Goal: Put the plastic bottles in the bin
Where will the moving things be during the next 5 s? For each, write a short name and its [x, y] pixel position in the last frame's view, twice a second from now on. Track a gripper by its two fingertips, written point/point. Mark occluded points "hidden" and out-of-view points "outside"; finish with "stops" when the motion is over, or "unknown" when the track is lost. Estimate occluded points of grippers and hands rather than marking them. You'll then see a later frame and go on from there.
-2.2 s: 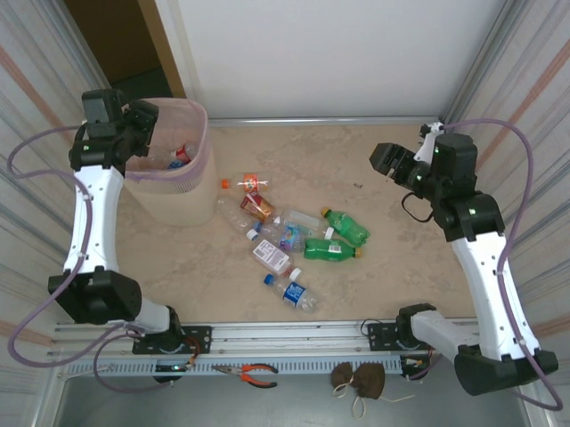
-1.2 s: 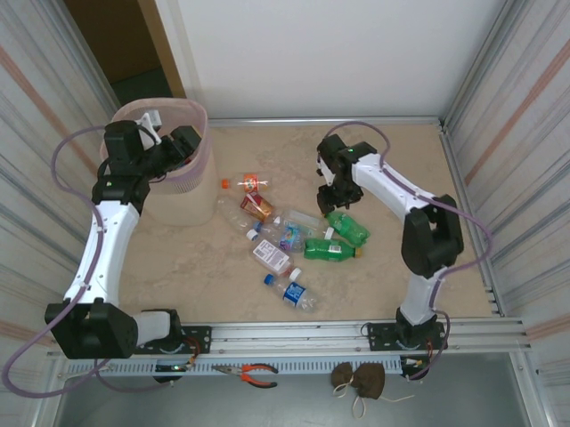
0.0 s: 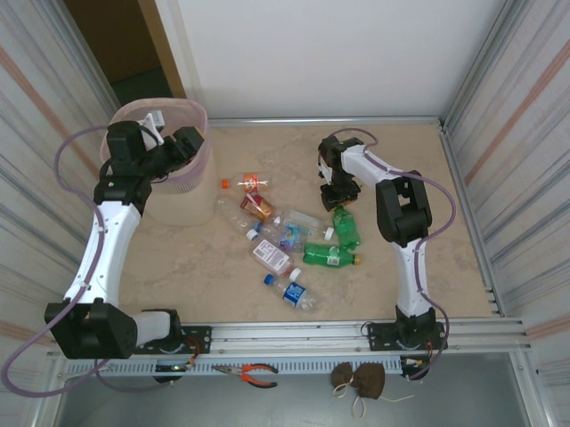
green soda bottle: [345, 226] [346, 227] [353, 219] [335, 205] [318, 191] [309, 185] [284, 170] [245, 146] [205, 122] [180, 117] [181, 142]
robot's left gripper: [193, 145]/[203, 136] [196, 144]/[206, 134] [198, 142]/[209, 134] [233, 140]/[244, 140] [282, 160]/[291, 172] [308, 172]/[314, 186] [310, 177]/[315, 188] [296, 163]/[303, 174] [213, 119]/[227, 124] [175, 115]/[190, 116] [179, 143]/[193, 143]
robot's right gripper: [332, 209]/[343, 204] [330, 209]/[340, 206] [335, 199]/[342, 196] [325, 159]/[333, 157] [312, 146]/[319, 145] [307, 140]/[313, 139] [307, 140]/[313, 139] [318, 140]/[338, 138] [355, 137]/[377, 138] [355, 141]/[377, 143] [354, 145]/[376, 147]

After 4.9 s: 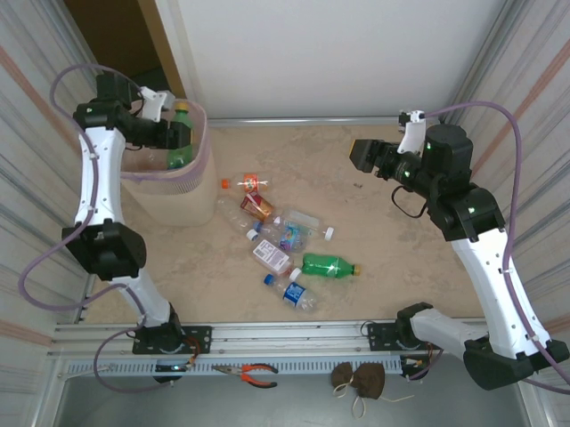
green soda bottle: [180, 139] [185, 153] hidden hidden hidden hidden hidden hidden hidden hidden hidden
green soda bottle: [330, 265] [330, 265] [330, 265] [330, 265] [330, 265] [330, 265] [331, 263] [339, 254] [346, 245] [351, 231] [349, 215]
robot's left gripper: [176, 138]/[191, 138] [184, 159]/[200, 158] [181, 154]/[199, 152] [176, 142]/[195, 142] [176, 141]/[196, 141] [177, 141]/[195, 141] [176, 140]/[195, 140] [176, 140]/[195, 140] [181, 139]/[199, 141] [225, 143]/[241, 155] [282, 159]/[292, 178]
robot's right gripper: [355, 144]/[377, 145] [352, 146]/[375, 148] [353, 148]/[375, 150] [353, 174]/[374, 181] [361, 236]/[373, 257] [358, 258]/[360, 281] [352, 256]/[352, 273] [353, 260]/[352, 270] [362, 254]/[362, 263] [378, 210]/[383, 218] [364, 183]/[371, 185]

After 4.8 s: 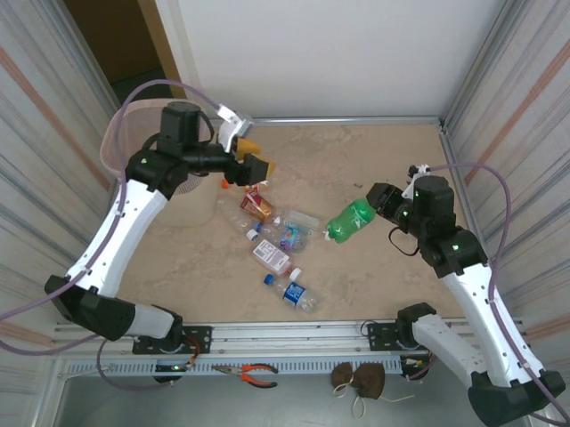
green soda bottle: [352, 219] [345, 210] [338, 202] [335, 197] [334, 197] [303, 161] [205, 114] [165, 125] [173, 146] [180, 152] [180, 152]
robot's left gripper: [261, 151]/[274, 167] [309, 172]/[315, 194] [333, 192]/[336, 216] [339, 201]/[340, 220] [338, 201]/[339, 219] [299, 168]/[307, 184] [204, 126]/[219, 132] [163, 138]/[180, 137] [165, 159]/[183, 157] [167, 157]/[187, 154] [165, 145]/[186, 144]
robot's right gripper: [372, 189]/[379, 194] [354, 174]/[361, 172] [346, 170]/[353, 166] [345, 167]/[352, 163] [343, 168]/[354, 162] [358, 165]/[380, 157] stops

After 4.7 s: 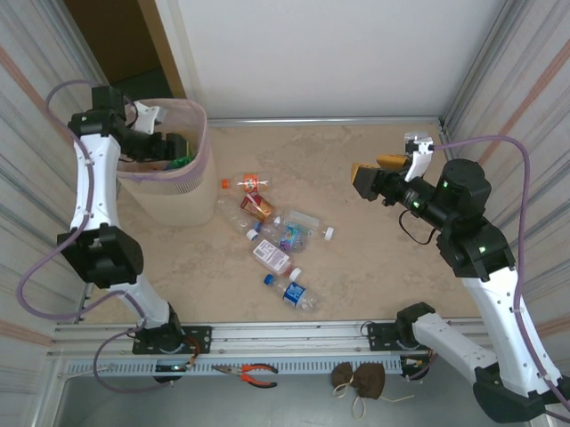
clear bottle with blue label: [292, 293] [292, 293] [292, 293] [292, 293] [292, 293] [292, 293] [292, 293] [292, 293] [278, 261] [229, 200] [170, 163]
robot's left gripper: [166, 153]/[186, 152] [179, 147]/[200, 149] [229, 202]/[247, 203] [234, 259]/[249, 249] [256, 277]/[266, 265] [263, 281]/[271, 269] [267, 283]/[273, 274] [267, 282]/[272, 275] [254, 238]/[260, 233] [212, 158]/[222, 159] [151, 96]/[163, 100]
robot's right gripper: [356, 165]/[378, 158] [356, 166]/[378, 160] [353, 175]/[375, 169] [352, 184]/[374, 179] [351, 185]/[372, 179] [352, 185]/[373, 180] [353, 186]/[375, 180] [354, 186]/[375, 181] [354, 187]/[376, 181] [355, 182]/[377, 176] [355, 181]/[376, 175]

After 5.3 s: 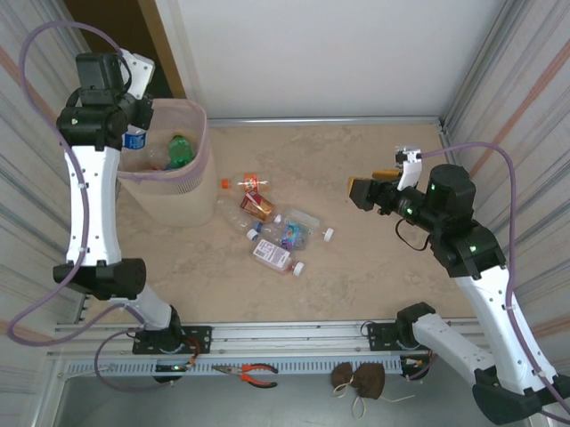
clear bottle with blue label: [134, 141] [136, 162] [138, 158] [138, 158] [138, 158] [138, 158] hidden hidden hidden [138, 158] [138, 158]
clear square bottle with white cap: [307, 223] [307, 223] [307, 223] [307, 223] [307, 223] [307, 223] [307, 223] [306, 223] [309, 211] [313, 192] [308, 181]
robot's left gripper: [132, 96]/[143, 100] [133, 130]/[142, 132] [132, 136]/[150, 140] [132, 129]/[153, 132] [163, 132]/[181, 133] [191, 145]/[208, 146] [194, 152]/[211, 153] [197, 154]/[213, 155] [204, 154]/[219, 154] [236, 151]/[254, 154] [260, 154]/[283, 152]
robot's right gripper: [352, 179]/[374, 174] [349, 176]/[371, 171] [350, 176]/[372, 171] [349, 176]/[371, 171] [340, 180]/[360, 175] [324, 208]/[341, 200] [324, 243]/[335, 228] [322, 243]/[329, 232] [326, 237]/[331, 228] [327, 213]/[334, 205] [315, 198]/[324, 190]

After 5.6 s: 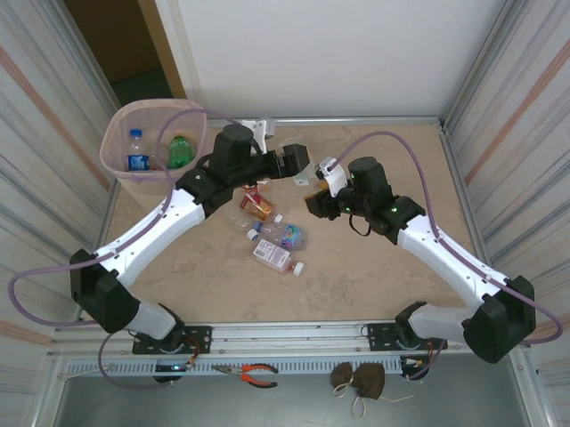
clear square bottle with white cap: [301, 166] [298, 162] [296, 158] [293, 154] [201, 110] [149, 109] [168, 120] [173, 132] stops
robot's left gripper: [283, 158]/[308, 155] [293, 162]/[314, 160] [296, 161]/[313, 160] [282, 153]/[300, 151] [192, 116]/[209, 106] [140, 121]/[146, 101] [167, 132]/[167, 112] [165, 133]/[164, 104] [160, 115]/[161, 100] [174, 119]/[175, 110] [174, 119]/[175, 110]
robot's right gripper: [306, 198]/[315, 190] [306, 195]/[315, 188] [306, 193]/[315, 186] [309, 189]/[330, 174] [319, 190]/[342, 174] stops

